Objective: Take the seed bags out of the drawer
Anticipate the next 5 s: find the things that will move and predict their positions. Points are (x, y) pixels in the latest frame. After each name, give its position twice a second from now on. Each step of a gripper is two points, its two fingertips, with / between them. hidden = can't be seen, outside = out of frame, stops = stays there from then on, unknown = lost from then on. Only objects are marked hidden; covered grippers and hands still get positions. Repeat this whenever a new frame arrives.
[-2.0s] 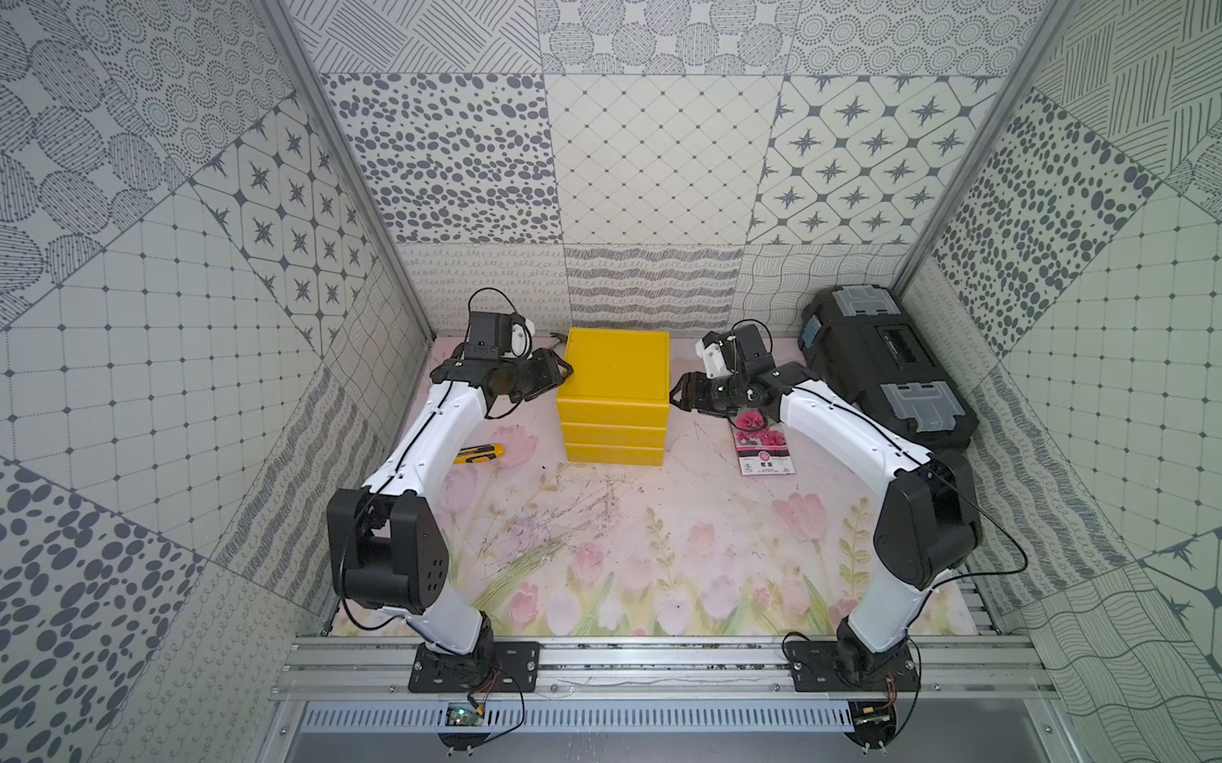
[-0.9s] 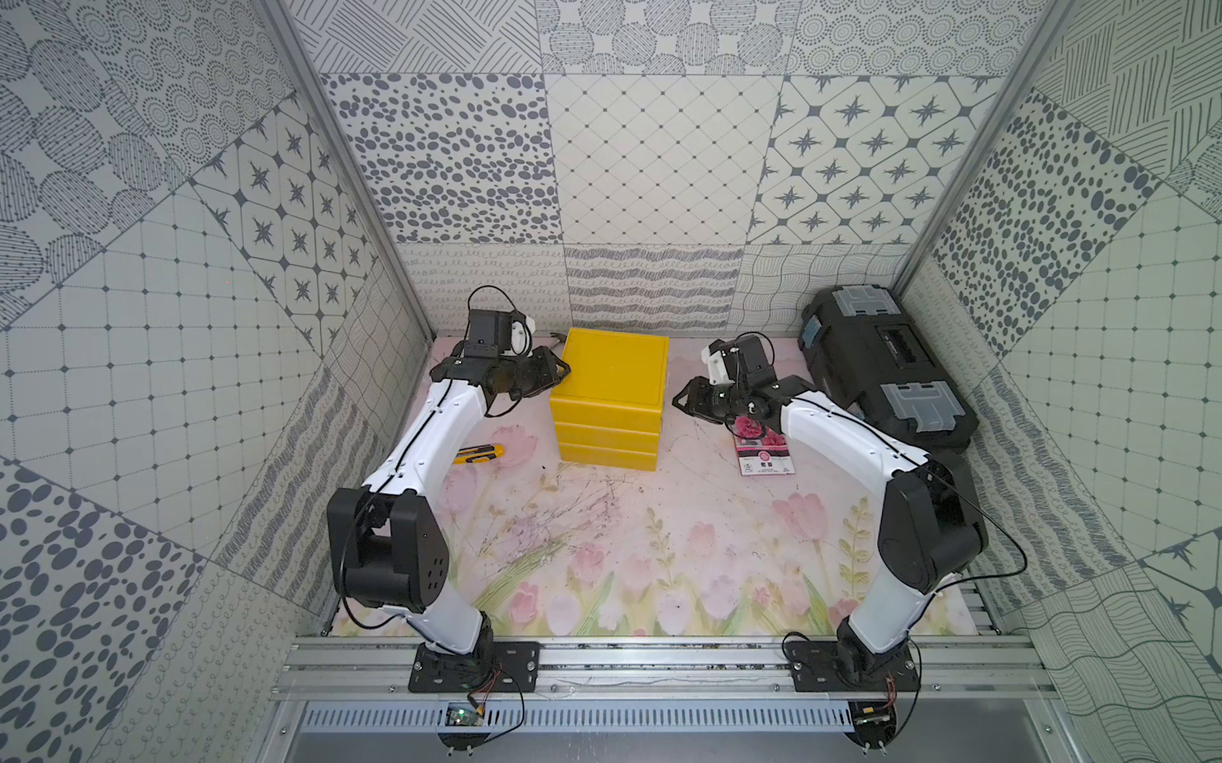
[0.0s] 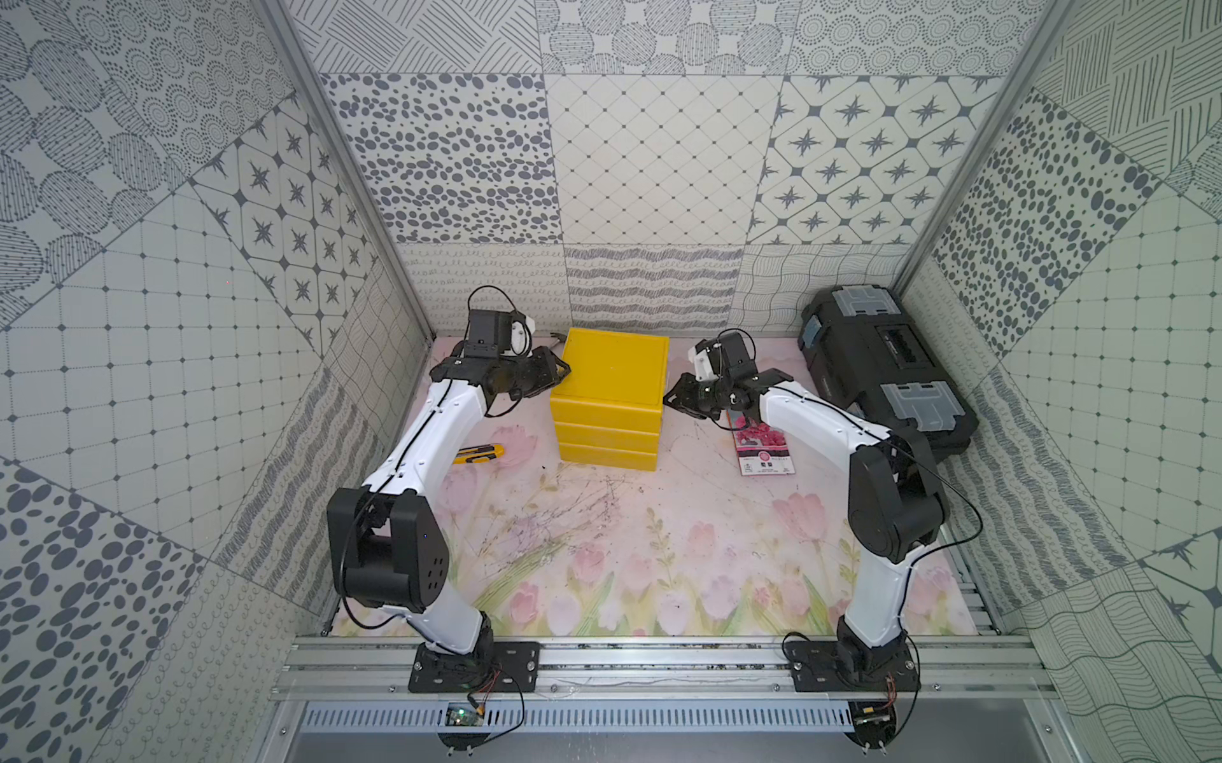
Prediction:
yellow drawer: (615, 404) (624, 404) (667, 407) (678, 408) stops
right gripper: (663, 397)/(664, 402) (676, 399)/(678, 404) (715, 402)/(717, 407) (713, 395)/(715, 401) (690, 378)/(692, 386) (674, 385)/(676, 395) (671, 388)/(673, 398) (669, 389)/(671, 397) (669, 389)/(671, 397) (674, 391)/(676, 397) (690, 384)/(692, 390)

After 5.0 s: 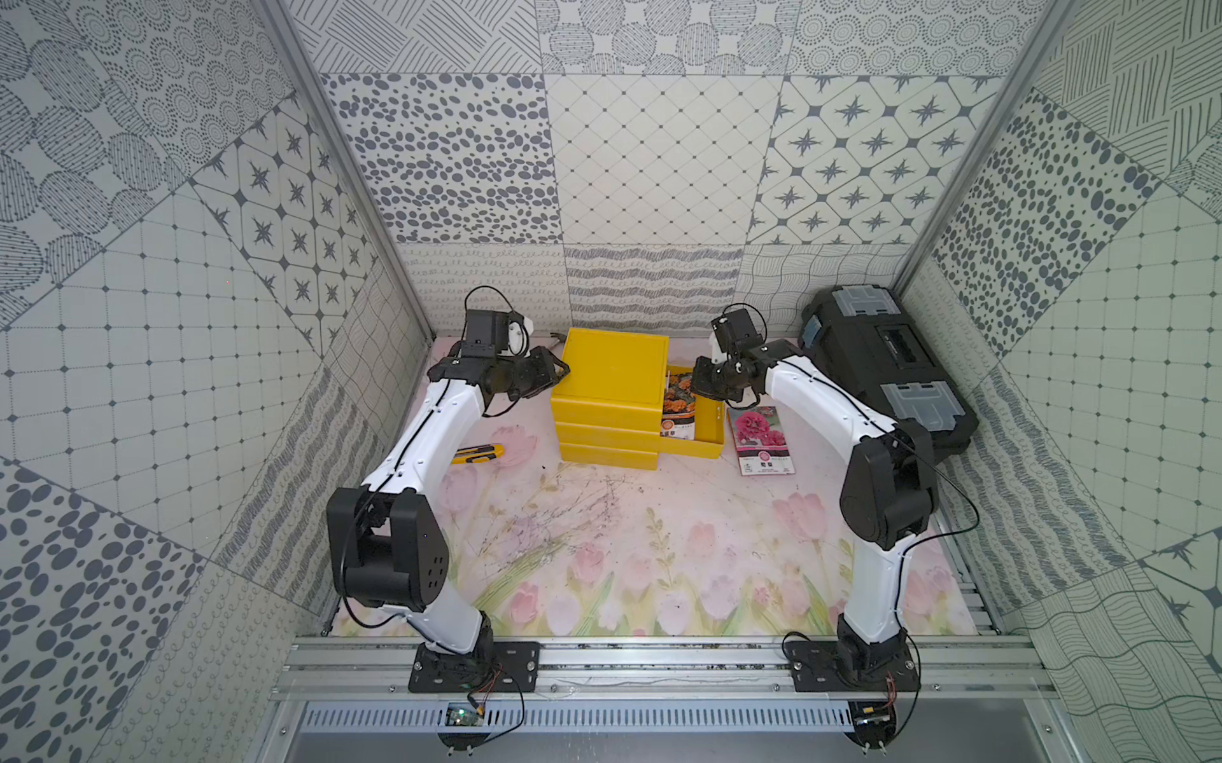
orange seed bag: (672, 406) (680, 401) (714, 396) (748, 391) (764, 410) stops
pink seed bag: hidden hidden hidden (659, 408) (659, 408) (659, 408) (659, 408) (659, 408) (653, 408) (663, 405) (693, 397)
right gripper: (691, 383)/(693, 389) (697, 366)/(699, 372) (746, 369)/(748, 377) (794, 372)/(798, 381) (773, 381)/(777, 391) (691, 376)/(695, 385) (676, 383)/(678, 393) (670, 385)/(672, 395) (668, 387)/(670, 395) (679, 378)/(681, 384) (714, 363)/(715, 368)

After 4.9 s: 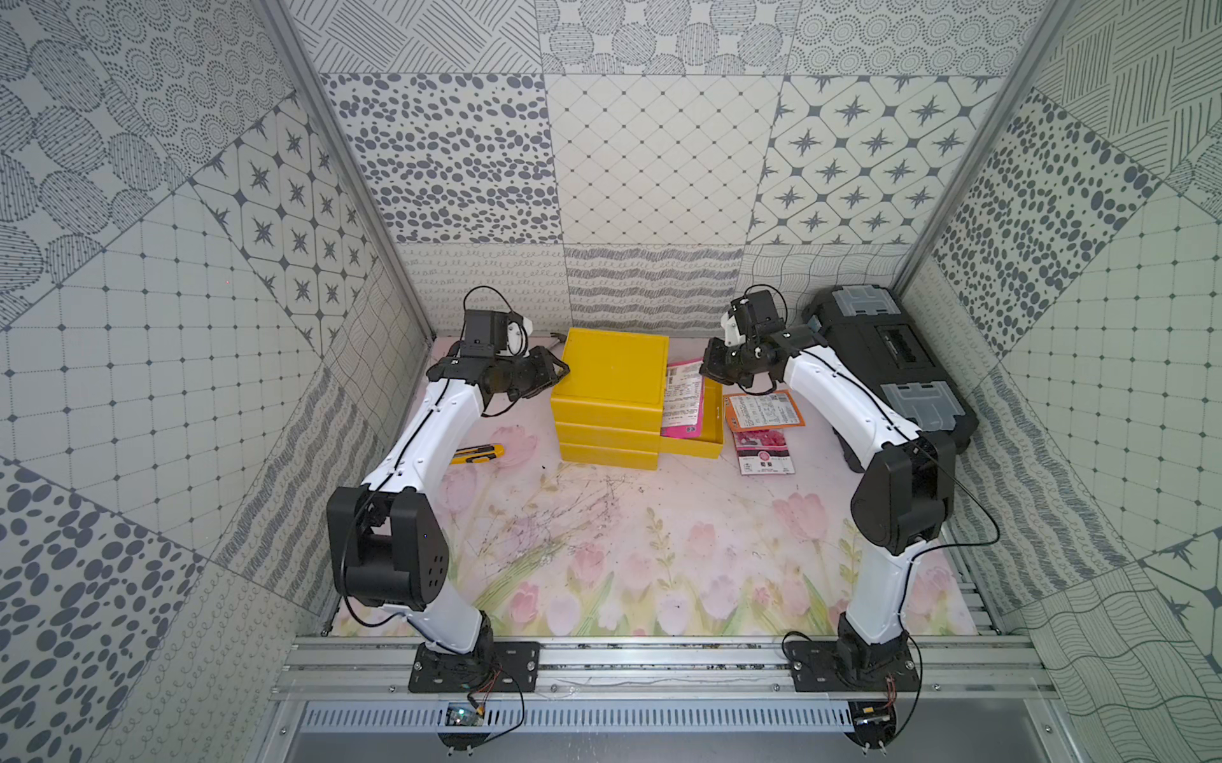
yellow drawer: (678, 410) (678, 410) (678, 410) (678, 410) (678, 410) (670, 410) (644, 406) (615, 404) stops
pink seed bag: (680, 401) (747, 385) (774, 417) (763, 438) (762, 450) stops
right gripper: (699, 366)/(701, 372) (772, 349)/(774, 354) (796, 380)/(798, 386) (783, 404)/(785, 410) (775, 414)/(779, 423) (718, 416)/(722, 425) (691, 412)/(695, 420) (666, 404)/(668, 412) (666, 406)/(668, 414) (663, 414)/(665, 420) (672, 417)/(674, 423)

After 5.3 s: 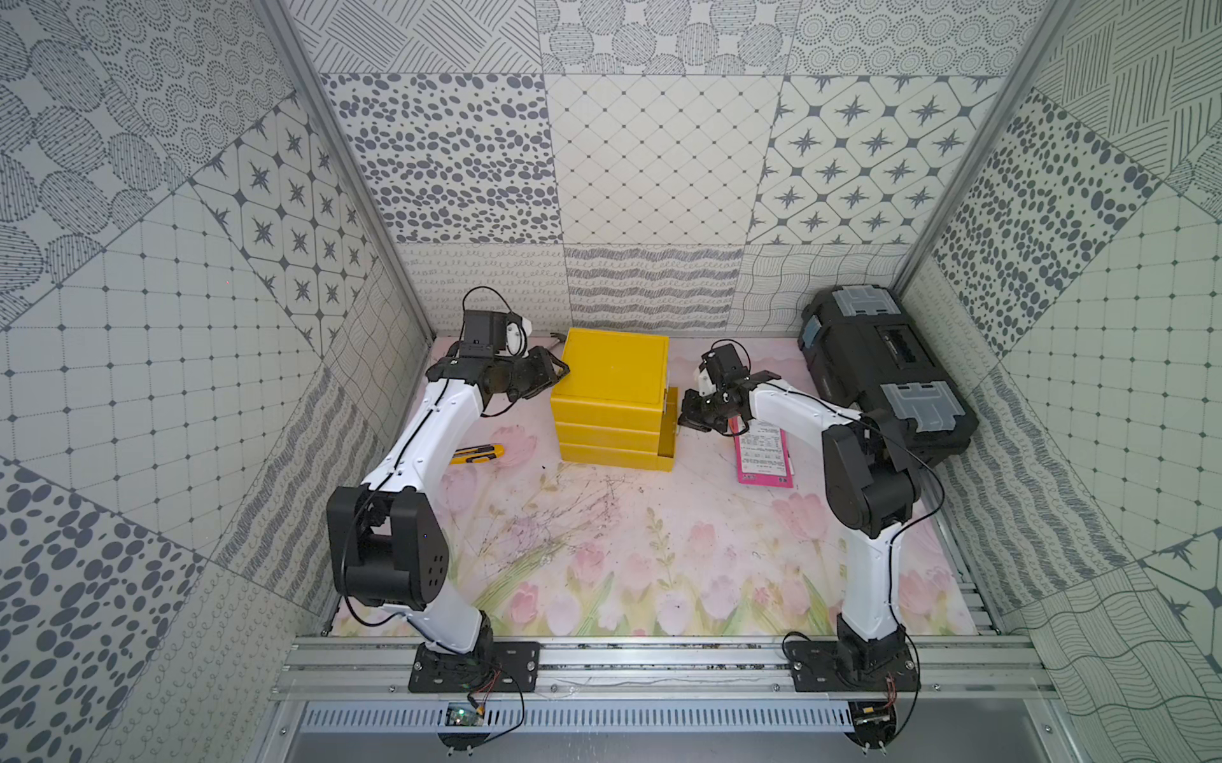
yellow drawer: (630, 427) (670, 430) stops
orange seed bag with white label: hidden (668, 429) (667, 429) (666, 429) (666, 429) (666, 429) (663, 429) (664, 428) (676, 419) (712, 414) (754, 419)
right gripper: (678, 418)/(680, 423) (715, 422)/(717, 428) (715, 408)/(718, 415) (697, 391)/(701, 401) (680, 412)/(684, 421) (676, 416)/(680, 423) (674, 418)/(678, 423) (675, 415)/(678, 421) (684, 398)/(686, 403) (723, 392)/(725, 398) (771, 398)/(773, 404)

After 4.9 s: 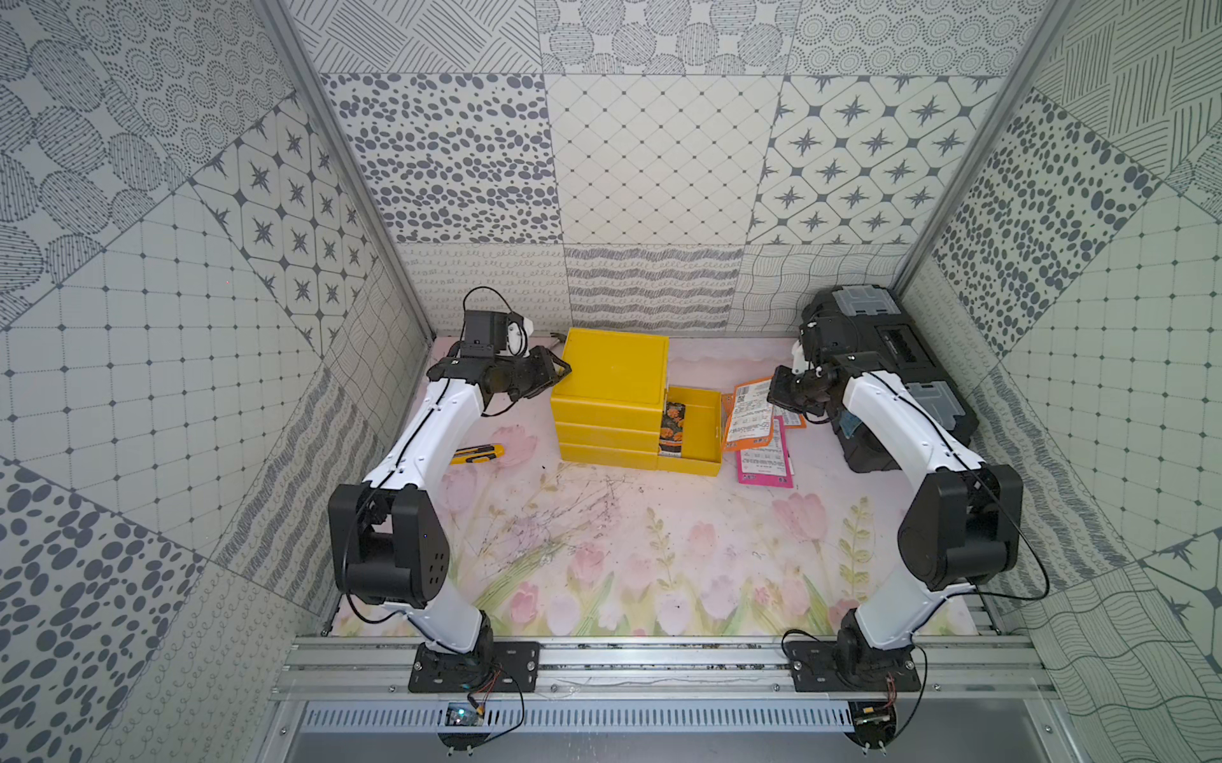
orange seed bag with white label: (750, 414) (768, 437) (760, 445) stops
seed bag with marigold picture: (663, 427) (663, 427) (663, 427) (663, 427) (663, 427) (662, 427) (659, 427) (669, 424) (726, 422) (771, 443) (768, 454)
right gripper: (768, 395)/(769, 401) (783, 410)/(785, 416) (755, 410)/(759, 419) (713, 405)/(717, 416) (676, 410)/(680, 419) (670, 414)/(673, 423) (667, 414)/(669, 420) (681, 401)/(683, 406) (743, 394)/(745, 399) (794, 419)/(796, 425) (785, 430)/(789, 438)

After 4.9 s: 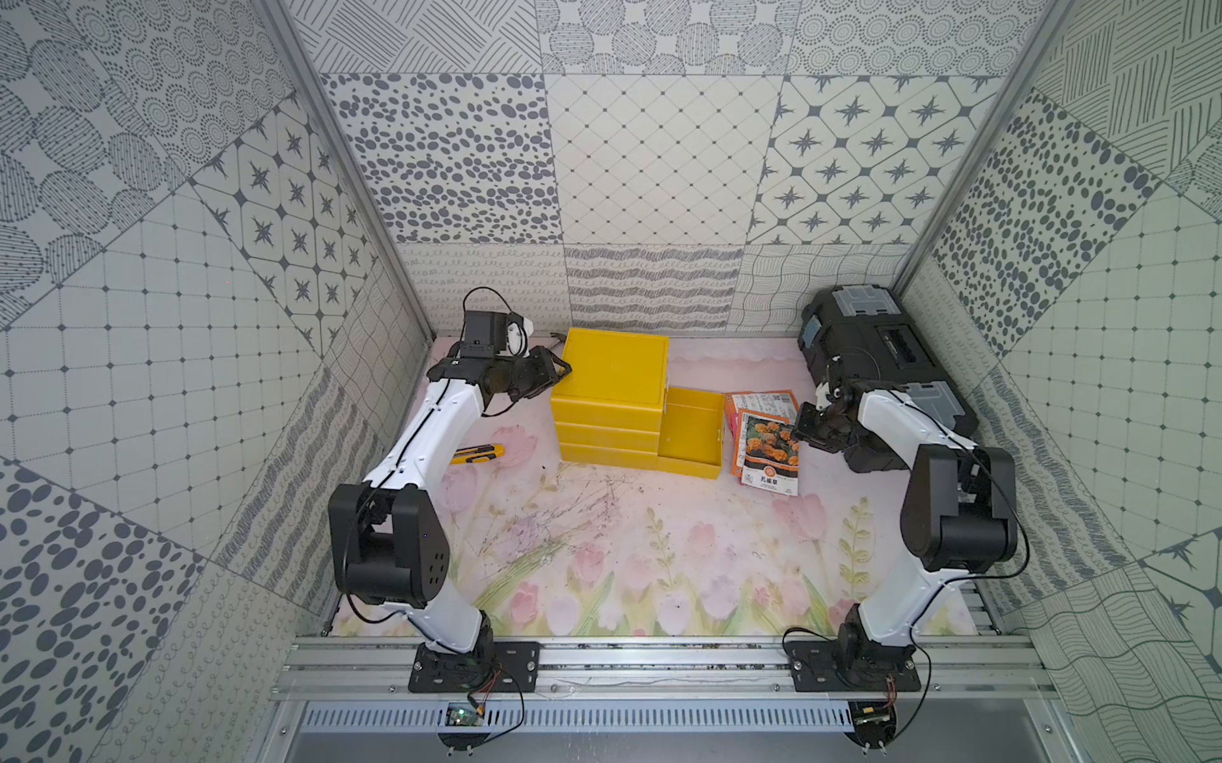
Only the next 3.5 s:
yellow drawer: (678, 431) (678, 431) (659, 429) (631, 427) (615, 425) stops
left gripper: (569, 372)/(565, 364) (569, 372)/(565, 364) (569, 372)/(565, 364) (569, 372)/(565, 364) (561, 368)/(560, 356) (543, 385)/(543, 364) (527, 460)/(517, 431) (531, 488)/(523, 462)
right gripper: (792, 431)/(796, 439) (737, 425)/(741, 435) (703, 420)/(706, 427) (678, 417)/(680, 425) (688, 399)/(693, 413) (744, 385)/(750, 411) (781, 425)/(777, 452) (775, 443)/(773, 469)

